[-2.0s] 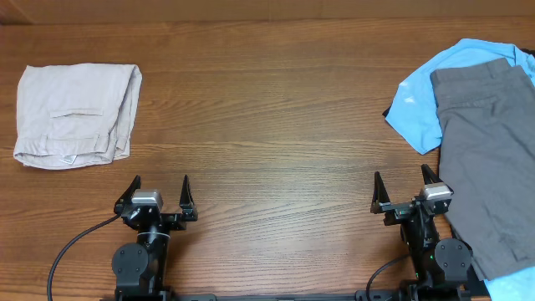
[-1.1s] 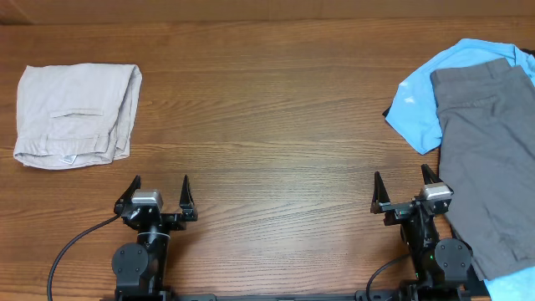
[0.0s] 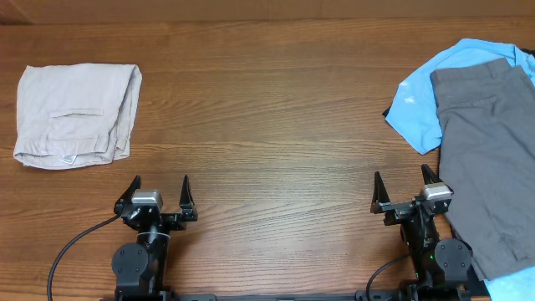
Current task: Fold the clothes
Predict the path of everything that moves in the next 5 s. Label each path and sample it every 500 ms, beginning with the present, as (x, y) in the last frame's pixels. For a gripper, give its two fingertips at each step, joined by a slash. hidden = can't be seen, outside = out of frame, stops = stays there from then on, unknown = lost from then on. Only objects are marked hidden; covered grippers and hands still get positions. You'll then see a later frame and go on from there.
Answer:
robot's right gripper: (376, 174)/(421, 166) (376, 174)/(421, 166) (376, 174)/(421, 166) (376, 174)/(421, 166) (376, 174)/(421, 166) (376, 174)/(421, 166) (376, 174)/(421, 166) (376, 174)/(421, 166) (379, 173)/(425, 166) (390, 169)/(436, 168) (380, 171)/(426, 161)

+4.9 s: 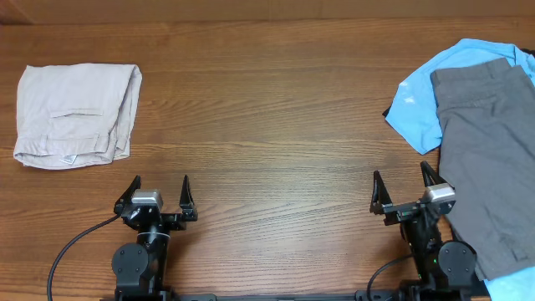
robot's right gripper: (375, 173)/(421, 163) (429, 180)/(492, 165) (435, 100)/(497, 104) (409, 66)/(459, 71) (439, 82)/(470, 86) (427, 94)/(456, 96) (436, 95)/(455, 97) (435, 91)/(459, 95) (438, 90)/(462, 94) (441, 90)/(468, 95) (447, 88)/(477, 95)

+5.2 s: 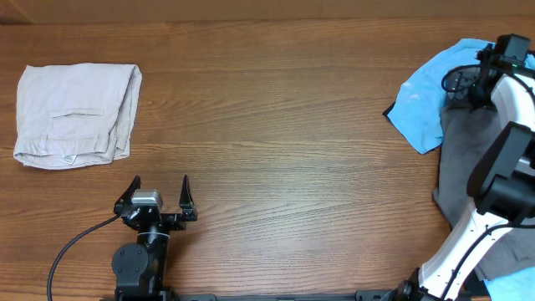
grey shorts: (492, 166) (492, 166) (492, 166) (492, 166) (481, 159) (440, 147) (337, 158) (309, 164) stops
robot's right gripper: (456, 92)/(484, 99) (449, 88)/(466, 93) (447, 87)/(463, 92) (454, 88)/(454, 89) (466, 65)/(466, 65) (365, 62)/(365, 62) (231, 134)/(231, 134) (220, 146)/(256, 137) (339, 77)/(379, 88) (359, 73)/(398, 87) (359, 73)/(398, 87)

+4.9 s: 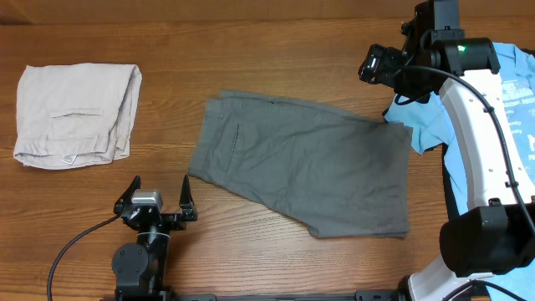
grey shorts: (309, 164) (309, 164) (309, 164) (309, 164) (309, 164) (309, 164) (309, 164) (309, 164) (307, 163) (299, 161) (298, 161)
robot's left gripper: (139, 178)/(184, 177) (139, 178)/(184, 177) (139, 178)/(184, 177) (140, 178)/(184, 176) (136, 171)/(189, 182) (133, 122)/(185, 116) (191, 83)/(191, 83) (232, 112)/(232, 112) (229, 127)/(229, 127) (219, 126)/(220, 126) (211, 102)/(211, 101)

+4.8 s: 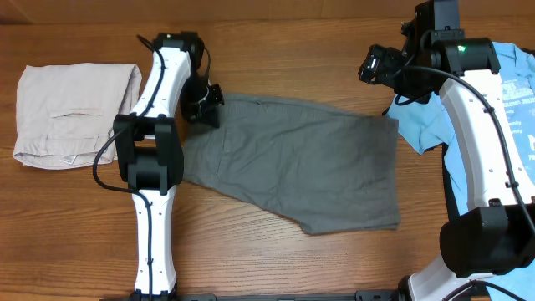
robot's left gripper: (218, 124)/(218, 124) (204, 66)/(204, 66) (211, 83)/(212, 83) (212, 117)/(212, 117) (216, 150)/(216, 150) (216, 152)/(216, 152) (208, 154)/(208, 154) (192, 125)/(203, 123) (185, 146)/(200, 143) stops
robot's right gripper: (359, 73)/(398, 87) (359, 73)/(398, 87) (378, 110)/(379, 110) (368, 128)/(368, 128) (366, 137)/(366, 137) (361, 125)/(361, 125) (359, 127)/(362, 128) (376, 103)/(384, 106) (373, 97)/(391, 100) (367, 109)/(384, 111) (367, 111)/(382, 113)

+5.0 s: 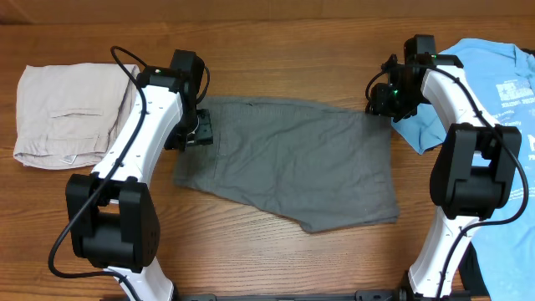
robot's left gripper: (181, 146)/(203, 143) (181, 146)/(204, 142) (181, 145)/(204, 141) (178, 144)/(205, 139) (164, 115)/(185, 111) (192, 117)/(208, 118) (185, 120)/(205, 121) (176, 111)/(202, 114) (180, 109)/(206, 112) (188, 113)/(202, 114) (190, 111)/(190, 111)
robot's right gripper: (367, 111)/(382, 113) (364, 115)/(379, 117) (369, 117)/(375, 118) (372, 124)/(372, 124) (366, 126)/(366, 126) stops

